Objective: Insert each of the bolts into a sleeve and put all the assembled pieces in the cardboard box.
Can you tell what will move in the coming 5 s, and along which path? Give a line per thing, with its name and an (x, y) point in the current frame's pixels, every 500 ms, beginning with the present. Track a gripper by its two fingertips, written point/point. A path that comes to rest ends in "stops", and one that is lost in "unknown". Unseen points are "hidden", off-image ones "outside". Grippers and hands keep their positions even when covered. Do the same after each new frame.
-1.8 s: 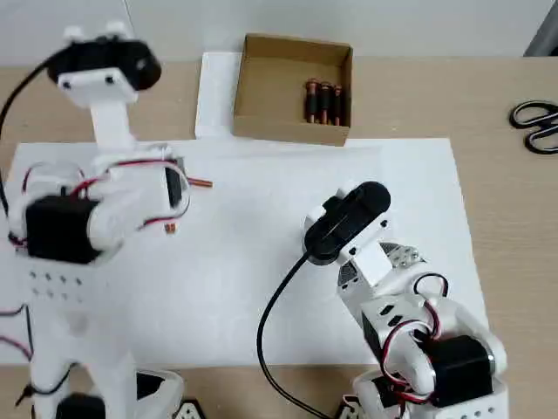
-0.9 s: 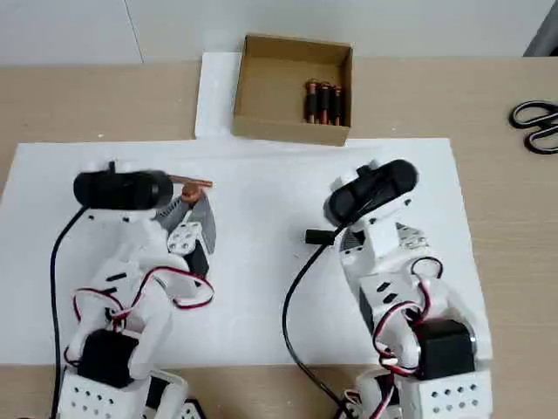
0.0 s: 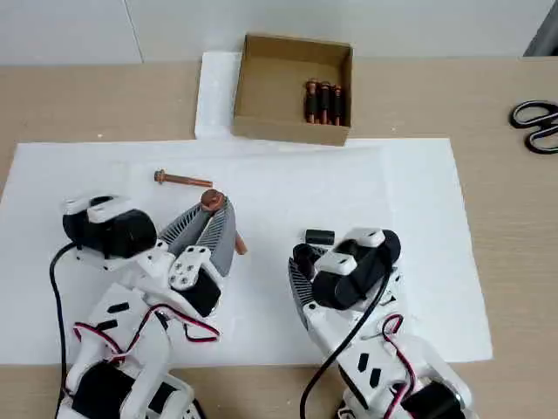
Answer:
copper bolt: (226, 223) (243, 232) (245, 225) (248, 229) (251, 232) (253, 235) (255, 239) (261, 247) (269, 260) stops
black sleeve: (304, 258) (274, 265) (270, 268) (271, 269) (271, 270) (271, 271) (272, 272) (274, 272) hidden hidden (271, 269)
left gripper: (205, 203)/(225, 199) (223, 211)/(245, 209) (222, 204)/(245, 202) (226, 207)/(248, 205) (229, 210)/(252, 209) (232, 212)/(255, 212) (234, 216)/(257, 215) (242, 227)/(264, 228) (257, 246)/(278, 250) (259, 247)/(281, 255) (260, 247)/(285, 258)
right gripper: (291, 259)/(314, 251) (261, 268)/(284, 258) (257, 270)/(280, 258) (257, 270)/(280, 258) stops

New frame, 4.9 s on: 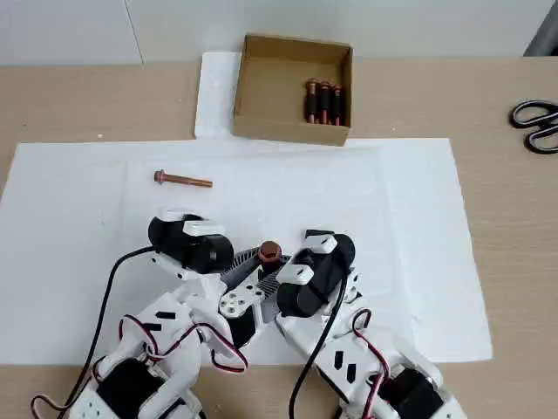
copper bolt: (270, 263) (270, 266) (269, 266) (301, 246) (333, 223) (334, 209) hidden hidden hidden hidden hidden
black sleeve: (271, 268) (270, 271) hidden hidden (333, 234) hidden hidden hidden hidden hidden hidden
left gripper: (261, 249)/(284, 259) (257, 240)/(289, 254) (251, 228)/(288, 243) (210, 182)/(246, 185) (172, 140)/(208, 130) (179, 139)/(218, 127) (179, 138)/(219, 125) (179, 139)/(219, 127) (179, 141)/(218, 129) (180, 141)/(218, 131) (175, 139)/(214, 127)
right gripper: (262, 271)/(283, 258) (260, 273)/(282, 259) (260, 273)/(282, 259) (290, 252)/(312, 243) (321, 229)/(343, 224) (322, 199)/(343, 195) (316, 115)/(335, 112) (305, 95)/(324, 92) (293, 91)/(311, 88) (278, 90)/(304, 84) (276, 97)/(305, 89)

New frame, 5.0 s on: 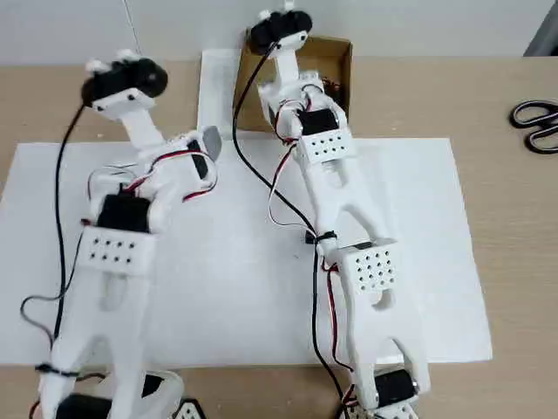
left gripper: (175, 139)/(214, 127) (174, 150)/(209, 141) (172, 166)/(206, 158) (172, 180)/(207, 172) stops
right gripper: (276, 97)/(305, 89) (276, 121)/(304, 111) (282, 163)/(305, 149) (295, 216)/(310, 193) (307, 234)/(316, 209) (316, 241)/(321, 214) (313, 250)/(316, 223) (313, 250)/(316, 223) (315, 247)/(317, 226) stops

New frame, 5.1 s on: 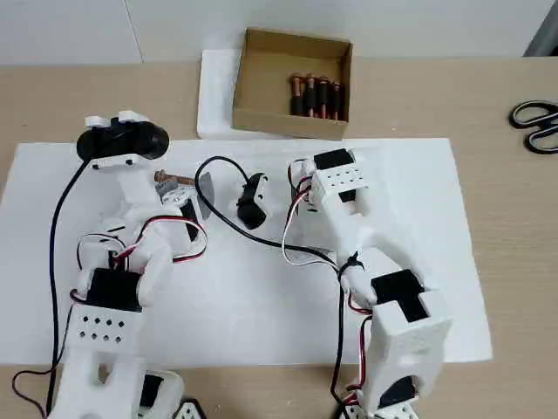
left gripper: (173, 179)/(208, 173) (173, 179)/(208, 173) (173, 146)/(184, 143) (167, 142)/(182, 133) (160, 159)/(177, 144) (158, 176)/(175, 157) (159, 182)/(176, 162) (166, 187)/(180, 166) (168, 192)/(180, 170) stops
right gripper: (317, 244)/(319, 229) (318, 233)/(323, 217) (321, 226)/(331, 212) (321, 226)/(333, 213) (320, 232)/(332, 219) (319, 237)/(332, 224) (319, 239)/(331, 226) (318, 242)/(330, 229) (316, 247)/(329, 234) stops

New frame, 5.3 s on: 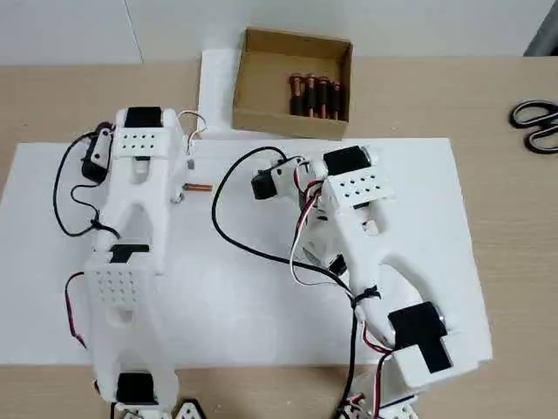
copper bolt: (182, 186) (182, 186) (182, 186) (181, 187) (182, 192) (192, 161) (201, 137) (215, 148) (233, 167) (261, 181) (282, 185)
black sleeve: hidden hidden hidden hidden hidden hidden hidden hidden (335, 237) (328, 245) (307, 251)
left gripper: (171, 196)/(177, 173) (169, 195)/(175, 175) (168, 193)/(172, 177) (167, 192)/(170, 179) (166, 193)/(170, 182) (176, 153)/(184, 144) (189, 118)/(203, 113) (203, 126)/(218, 123) (220, 144)/(236, 141) (247, 159)/(265, 156) (265, 165)/(286, 162)
right gripper: (315, 246)/(327, 233) (315, 246)/(327, 233) (315, 246)/(327, 233) (315, 246)/(327, 233) (315, 246)/(327, 233) (319, 230)/(332, 217) (319, 220)/(336, 210) (321, 229)/(342, 220) (322, 240)/(346, 233) (314, 246)/(338, 239) (293, 252)/(318, 243)

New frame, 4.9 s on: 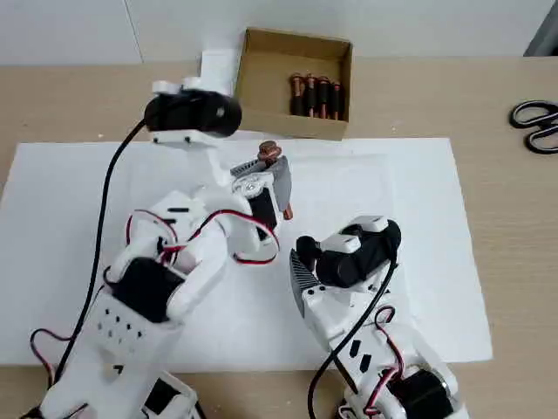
copper bolt: (278, 181) (297, 203) (305, 211) (292, 206) (287, 207) (292, 210) (294, 213) (294, 216) (292, 233) (289, 258) (296, 252)
black sleeve: (307, 250) (309, 254) (306, 258) (299, 255) (297, 254) (298, 258) (299, 258) (299, 258) hidden hidden (296, 261)
left gripper: (261, 161)/(282, 158) (281, 181)/(304, 180) (289, 187)/(313, 187) (276, 183)/(299, 183) (271, 183)/(294, 183) (277, 187)/(300, 187) (280, 191)/(302, 192) (281, 196)/(303, 196) (278, 215)/(300, 216) (276, 244)/(298, 247) (286, 246)/(314, 264)
right gripper: (293, 251)/(318, 244) (295, 255)/(318, 240) (292, 259)/(315, 245) (285, 257)/(309, 246) (284, 256)/(307, 245) (286, 260)/(308, 245) (287, 261)/(309, 245) (287, 261)/(308, 246) (284, 265)/(305, 252) (283, 271)/(304, 258) (287, 267)/(308, 255)

